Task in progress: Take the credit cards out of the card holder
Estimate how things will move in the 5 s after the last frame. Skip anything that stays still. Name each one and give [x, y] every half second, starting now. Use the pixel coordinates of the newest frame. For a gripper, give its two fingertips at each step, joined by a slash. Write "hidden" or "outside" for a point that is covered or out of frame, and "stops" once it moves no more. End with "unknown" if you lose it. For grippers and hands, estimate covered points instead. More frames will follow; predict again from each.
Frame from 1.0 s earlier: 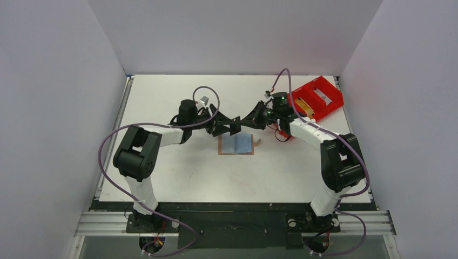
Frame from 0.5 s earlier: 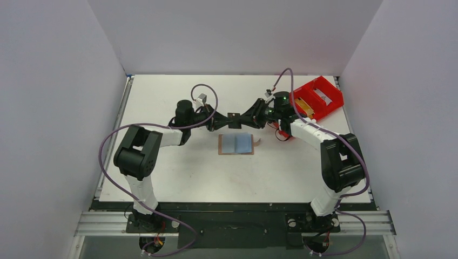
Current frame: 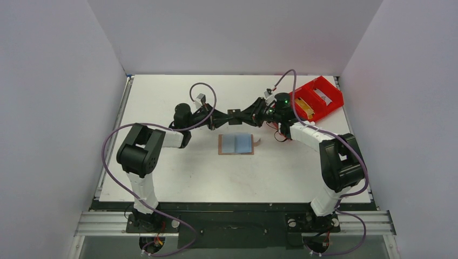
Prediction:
black credit card: [234, 117] [240, 120] [262, 119] [283, 117] stops
robot's left gripper: [233, 117]/[233, 117] [228, 124]/[230, 120] [216, 132]/[220, 128] [214, 132]/[219, 129] [212, 133]/[217, 130] [212, 133]/[217, 130] [210, 136]/[216, 133] [211, 142]/[216, 139] [213, 148]/[220, 145] [219, 146]/[227, 143] [222, 144]/[226, 141]
robot's right gripper: [236, 117]/[237, 118] [240, 120]/[240, 120] [268, 114]/[268, 114] [292, 105]/[292, 105] [289, 110]/[289, 110] [282, 110]/[291, 109] [272, 104]/[283, 104] [243, 132]/[252, 132] [240, 141]/[247, 141] [245, 143]/[248, 144] [246, 144]/[248, 144]

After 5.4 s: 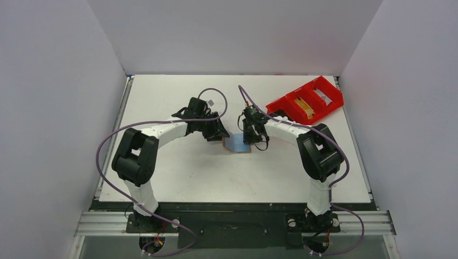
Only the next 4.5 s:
brown card holder with blue sleeves: [237, 143] [233, 142] [231, 142] [230, 142] [229, 142] [227, 142] stops
robot's left gripper: [225, 138]/[229, 136] [231, 134]/[236, 131] [233, 135]/[235, 134] [234, 140]/[234, 140] [233, 140]/[233, 140] [231, 140]/[231, 140] [230, 139]/[230, 139] [227, 131]/[227, 131] [225, 129]/[225, 129] [223, 126]/[223, 126]
robot's right gripper: [243, 142]/[245, 143] [234, 141]/[236, 141] [236, 135]/[239, 135] [241, 132]/[243, 133] [244, 137]/[245, 138] [235, 138]/[236, 138] [234, 139]/[235, 140] [234, 139]/[235, 139] [231, 135]/[236, 136] [233, 128]/[239, 130]

